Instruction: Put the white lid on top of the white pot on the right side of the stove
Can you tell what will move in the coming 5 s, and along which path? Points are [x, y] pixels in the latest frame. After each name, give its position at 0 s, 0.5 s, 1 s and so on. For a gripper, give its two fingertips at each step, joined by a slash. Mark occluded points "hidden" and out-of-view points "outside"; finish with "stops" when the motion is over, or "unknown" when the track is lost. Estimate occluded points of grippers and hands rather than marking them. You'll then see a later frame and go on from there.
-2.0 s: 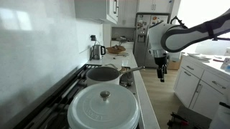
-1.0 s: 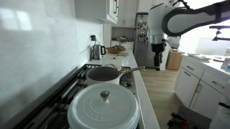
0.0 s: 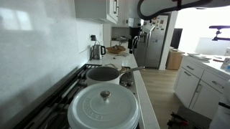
gripper: [135, 48]/[131, 53] [126, 48]/[122, 52] [120, 52]/[116, 55] [115, 57]/[112, 60] [114, 61]/[110, 63] [114, 62]/[109, 65] [115, 62]/[109, 65] [116, 64]/[110, 66] [115, 67]/[111, 68] stops

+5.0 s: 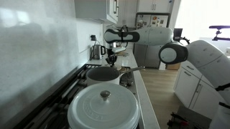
white lid with arched handle: [110, 68] [110, 64] [112, 57] [115, 52] [114, 48] [109, 51] [105, 57] [107, 66] [111, 73] [110, 76] [109, 75]
gripper: [113, 67]/[112, 68] [113, 63]/[111, 63] [115, 56]/[113, 57] [118, 51]/[116, 52] [117, 46]/[116, 46] [113, 50]/[111, 51] [109, 56]/[107, 57] [110, 64]/[109, 65] [116, 71]/[115, 72] [113, 73]/[113, 74] [113, 72]/[112, 74]

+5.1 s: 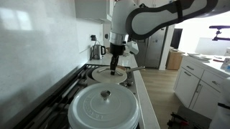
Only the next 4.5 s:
white lid with arched handle: [109, 75] [107, 75] [106, 74] [105, 73] stops
gripper: [113, 72]/[112, 74] [110, 72]/[109, 74] [107, 71]/[106, 73] [108, 70]/[107, 72] [108, 70]/[107, 72] [108, 70]/[107, 72] [107, 69]/[106, 72] [106, 63]/[104, 69] [107, 59]/[105, 65] [111, 49]/[108, 53]

